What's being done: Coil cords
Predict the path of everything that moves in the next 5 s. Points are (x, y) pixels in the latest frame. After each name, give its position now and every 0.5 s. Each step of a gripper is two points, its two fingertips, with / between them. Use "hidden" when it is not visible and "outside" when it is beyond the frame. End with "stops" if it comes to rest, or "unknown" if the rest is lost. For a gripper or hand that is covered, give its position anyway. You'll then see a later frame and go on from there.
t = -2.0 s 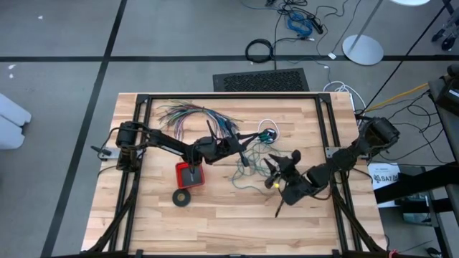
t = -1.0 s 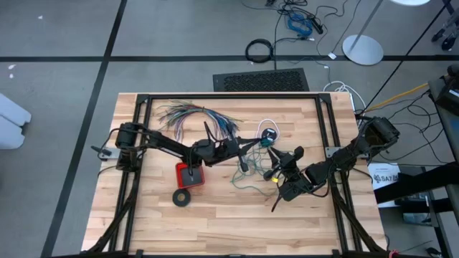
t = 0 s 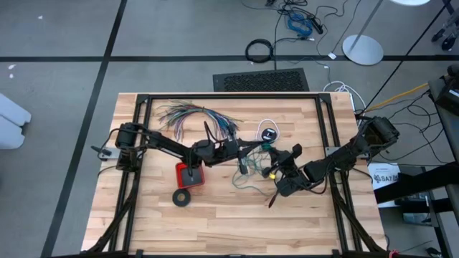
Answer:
dark green cord winder: (266, 147) (265, 145) (264, 144) (263, 146) (264, 144) (264, 143) (265, 144) (266, 145) (265, 145) (253, 131) (248, 154)
robot's left gripper: (261, 144)/(261, 144) (260, 142)/(260, 142) (259, 139)/(259, 139) (260, 144)/(260, 144) (259, 141)/(259, 141) (259, 141)/(259, 141) (259, 142)/(259, 142) (260, 143)/(260, 143) (260, 142)/(260, 142) (249, 127)/(249, 127) (246, 148)/(246, 148)
robot's right gripper: (268, 146)/(268, 146) (260, 146)/(260, 146) (257, 145)/(257, 145) (259, 144)/(259, 144) (260, 154)/(260, 154) (268, 152)/(271, 149) (267, 149)/(272, 145) (266, 148)/(270, 145) (267, 151)/(271, 147) (279, 152)/(284, 148) (281, 148)/(285, 144)

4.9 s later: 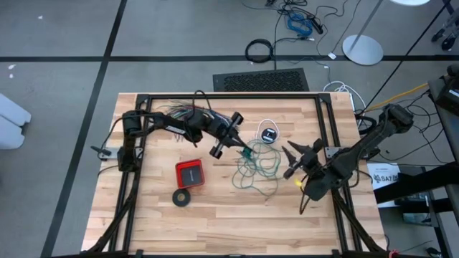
dark green cord winder: (247, 153) (254, 160) (258, 161) (259, 159) (260, 157) (262, 153) (265, 148) stops
robot's left gripper: (245, 146)/(245, 146) (255, 156)/(255, 156) (258, 155)/(257, 156) (258, 155)/(257, 155) (260, 148)/(259, 150) (257, 118)/(252, 127) (259, 147)/(252, 155) (266, 160)/(260, 168) (267, 158)/(262, 166) (267, 156)/(263, 164) (266, 156)/(262, 162)
robot's right gripper: (283, 146)/(288, 141) (267, 161)/(270, 155) (263, 159)/(266, 153) (262, 156)/(262, 155) (263, 151)/(263, 151) (264, 149)/(264, 149) (269, 141)/(269, 141) stops

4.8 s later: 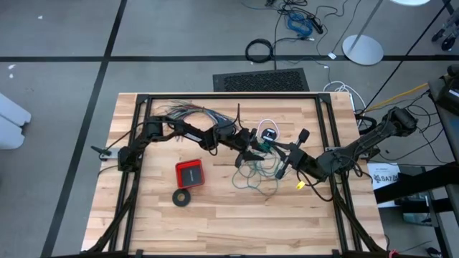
dark green cord winder: (266, 146) (266, 146) (266, 146) (267, 146) (267, 146) (268, 142) (265, 138) (261, 134) (257, 130) (257, 129) (258, 127)
robot's left gripper: (267, 154)/(264, 161) (267, 156)/(264, 162) (270, 156)/(267, 162) (269, 156)/(268, 159) (262, 140)/(262, 141) (257, 138)/(257, 139) (256, 151)/(256, 151) (260, 152)/(260, 152) (260, 153)/(260, 153) (257, 144)/(257, 144) (252, 133)/(253, 138)
robot's right gripper: (269, 141)/(269, 141) (269, 141)/(269, 141) (269, 141)/(269, 141) (269, 142)/(269, 142) (270, 143)/(270, 143) (270, 137)/(270, 137) (272, 130)/(272, 130) (263, 127)/(263, 127) (259, 124)/(259, 124) (259, 123)/(259, 123) (263, 121)/(263, 121)

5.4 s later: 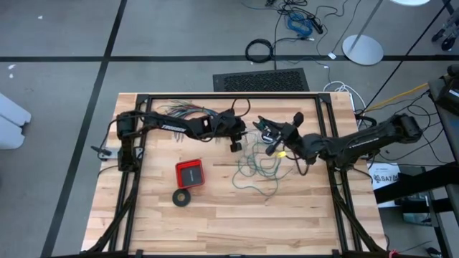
dark green cord winder: (260, 125) (272, 125) (275, 127) (275, 128) (275, 127) (275, 126) (275, 126) (276, 124) (276, 123) (276, 123) (272, 127)
robot's left gripper: (246, 128)/(247, 133) (237, 123)/(238, 128) (240, 136)/(240, 139) (252, 141)/(252, 149) (255, 146)/(254, 155) (254, 147)/(254, 147) (231, 135)/(231, 135) (212, 132)/(212, 132) (202, 128)/(202, 130) (209, 129)/(209, 136) (252, 139)/(251, 147)
robot's right gripper: (265, 121)/(265, 121) (278, 120)/(278, 120) (279, 122)/(279, 122) (279, 123)/(279, 123) (279, 122)/(279, 122) (279, 121)/(279, 121) (279, 121)/(279, 121) (280, 119)/(280, 119) (280, 118)/(280, 118) (280, 118)/(280, 118) (275, 123)/(275, 123)

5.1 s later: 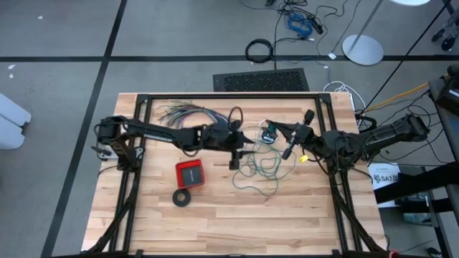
dark green cord winder: (271, 128) (270, 130) (270, 130) (270, 131) (270, 131) (269, 133) (267, 134) (262, 133) (259, 127) (252, 120) (250, 120)
robot's left gripper: (255, 143)/(255, 151) (260, 137)/(261, 145) (260, 135)/(262, 141) (260, 139)/(261, 143) (258, 137)/(258, 142) (253, 131)/(254, 132) (249, 120)/(249, 121) (248, 121)/(248, 121) (250, 128)/(250, 128) (254, 137)/(254, 137) (254, 132)/(254, 132)
robot's right gripper: (275, 124)/(275, 124) (273, 125)/(273, 125) (274, 125)/(274, 125) (273, 126)/(273, 126) (273, 126)/(273, 126) (272, 128)/(272, 128) (271, 128)/(271, 128) (263, 129)/(263, 129) (261, 120)/(261, 120) (255, 115)/(255, 115) (253, 116)/(253, 116)

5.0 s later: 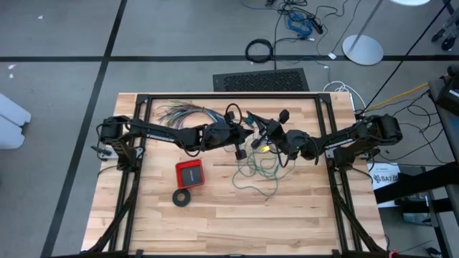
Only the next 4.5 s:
dark green cord winder: (250, 120) (252, 118) (257, 120) (258, 121) (258, 122) (258, 123) (258, 123) (255, 128) (255, 136) (257, 137)
robot's left gripper: (254, 132)/(254, 132) (253, 130)/(253, 131) (257, 131)/(258, 135) (256, 136)/(256, 143) (260, 137)/(261, 144) (261, 140)/(262, 147) (261, 142)/(261, 144) (256, 135)/(256, 135) (247, 122)/(247, 122) (244, 122)/(244, 122)
robot's right gripper: (253, 116)/(253, 116) (257, 115)/(257, 115) (263, 117)/(263, 117) (264, 118)/(264, 118) (264, 118)/(264, 118) (263, 119)/(263, 119) (263, 119)/(263, 119) (259, 125)/(259, 125) (257, 132)/(257, 132) (259, 132)/(259, 132)

